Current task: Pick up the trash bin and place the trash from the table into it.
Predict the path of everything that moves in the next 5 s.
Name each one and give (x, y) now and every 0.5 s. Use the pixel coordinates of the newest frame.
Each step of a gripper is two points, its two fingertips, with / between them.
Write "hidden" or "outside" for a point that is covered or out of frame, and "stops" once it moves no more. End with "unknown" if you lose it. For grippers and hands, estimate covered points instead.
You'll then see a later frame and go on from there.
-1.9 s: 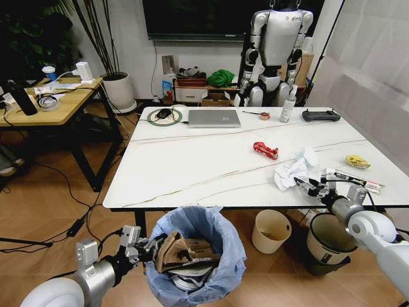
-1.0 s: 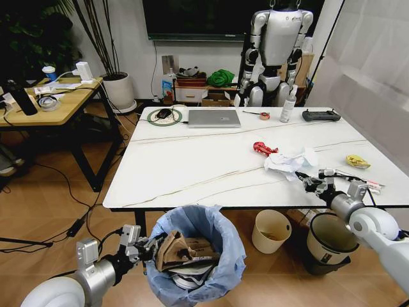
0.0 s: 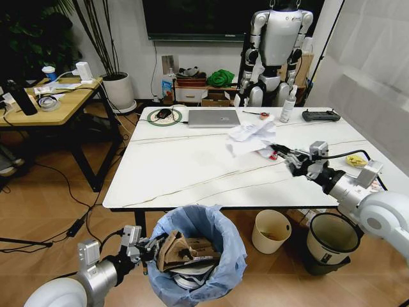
crumpled white paper: (252, 138) (207, 167) (193, 211) (190, 228) (195, 253) (194, 260) (201, 259) stops
robot's right gripper: (275, 147)/(275, 147) (235, 171)/(235, 171) (224, 206)/(224, 206) (221, 216)/(221, 216) (223, 206)/(218, 223) (275, 137)/(255, 149) (298, 141)/(279, 145) (293, 141)/(276, 143) (286, 144)/(269, 146) (287, 150)/(270, 152) (286, 151)/(270, 153)

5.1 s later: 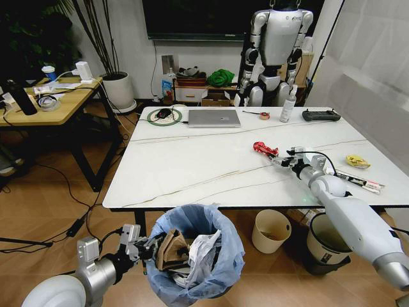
crushed red can: (266, 150) (266, 149) (267, 148) (258, 148) (244, 150) (229, 151) (208, 187) (201, 208) (199, 229) (197, 241) (195, 242)
robot's right gripper: (286, 151)/(269, 153) (281, 153)/(271, 154) (277, 154)/(275, 154) (275, 154)/(274, 154) (270, 132)/(270, 133) (255, 148)/(254, 148) (227, 191)/(227, 193) (223, 208)/(222, 209) (222, 204)/(219, 221) (250, 147)/(234, 171) (295, 130)/(273, 138)

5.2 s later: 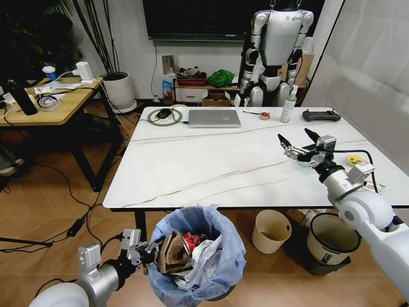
flattened toothpaste box: (355, 180) (355, 180) (355, 180) (347, 180) (335, 180) (324, 180) (312, 180) (298, 180) (290, 180) stops
yellow snack wrapper: (357, 162) (357, 162) (357, 162) (351, 162) (340, 162) (330, 162) (319, 162) (306, 162) (298, 162) stops
robot's right gripper: (305, 131)/(282, 136) (310, 150)/(288, 156) (325, 179)/(300, 184) (325, 183)/(301, 187) (325, 182)/(301, 186) (325, 182)/(301, 186) (325, 181)/(301, 185) (325, 180)/(301, 185) (325, 180)/(300, 185) (316, 176)/(293, 184) (309, 178)/(291, 187)

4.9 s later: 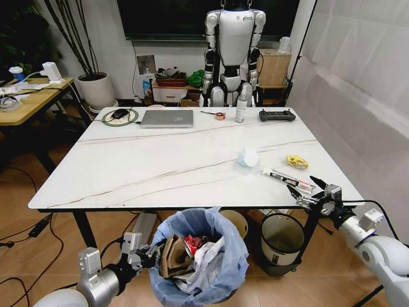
flattened toothpaste box: (289, 180) (289, 180) (289, 180) (288, 181) (278, 187) (255, 198) (231, 209) (216, 219) (213, 227) (212, 224) (212, 223)
robot's right gripper: (309, 178)/(290, 187) (313, 177)/(295, 185) (304, 180)/(290, 188) (298, 183)/(292, 186) (295, 188)/(295, 189) (288, 160)/(288, 161) (246, 182)/(246, 182) (232, 222)/(232, 222) (229, 215)/(229, 215) (227, 204)/(227, 204) (229, 222)/(229, 222)

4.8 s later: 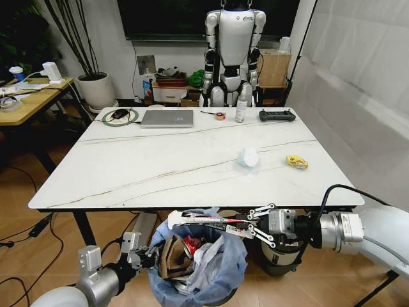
flattened toothpaste box: (212, 223) (213, 223) (213, 226) (210, 227) (206, 227) (202, 229) (199, 229) stops
robot's right gripper: (228, 222)/(228, 222) (229, 222)/(229, 222) (229, 225)/(229, 225) (228, 217)/(228, 237) (232, 206)/(231, 247) (242, 175)/(234, 212) (253, 159)/(240, 188) (299, 145)/(280, 155) (303, 156)/(286, 164) (302, 156)/(285, 164) (298, 159)/(286, 165)

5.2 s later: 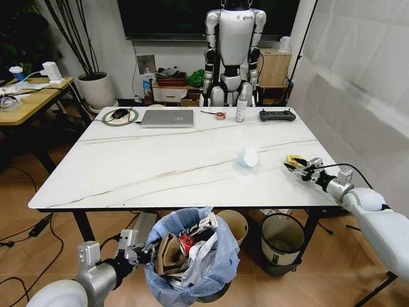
yellow snack wrapper: (297, 162) (295, 164) (295, 165) (294, 166) (295, 166) (295, 166) (295, 166) (295, 167) (295, 167) (290, 167) (264, 168)
robot's right gripper: (296, 160)/(287, 164) (292, 166)/(291, 166) (291, 164)/(291, 164) (292, 158)/(291, 159) (310, 158)/(300, 165) (314, 159)/(298, 169) (312, 160)/(296, 168) (307, 160)/(294, 167) (300, 164)/(296, 166) (297, 166)/(297, 166) (280, 152)/(280, 152)

